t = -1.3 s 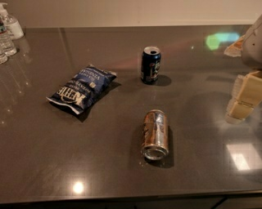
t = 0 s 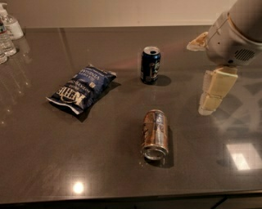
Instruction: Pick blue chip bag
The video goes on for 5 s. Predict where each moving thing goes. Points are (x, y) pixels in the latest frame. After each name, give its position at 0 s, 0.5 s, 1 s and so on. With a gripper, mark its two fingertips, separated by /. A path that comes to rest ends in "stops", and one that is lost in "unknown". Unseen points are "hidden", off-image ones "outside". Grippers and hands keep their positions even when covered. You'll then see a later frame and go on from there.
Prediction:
robot gripper: (187, 48)/(203, 113) (164, 43)/(183, 105) (136, 38)/(160, 96) (113, 40)/(142, 94) (97, 47)/(129, 96) (89, 55)/(123, 98) (84, 60)/(118, 98) (79, 62)/(114, 98) (79, 68)/(110, 96) (86, 73)/(103, 88) (90, 69)/(101, 82)

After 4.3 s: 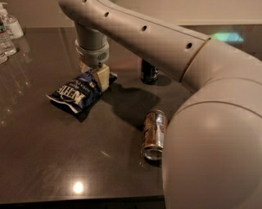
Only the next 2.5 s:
blue chip bag: (81, 89) (83, 86) (86, 78) (87, 63) (79, 45) (73, 34)
robot gripper: (85, 74)/(103, 90) (88, 71)/(101, 84) (93, 62)/(104, 75) (95, 47)/(106, 61) (90, 29)/(101, 44) (86, 18)/(97, 34)

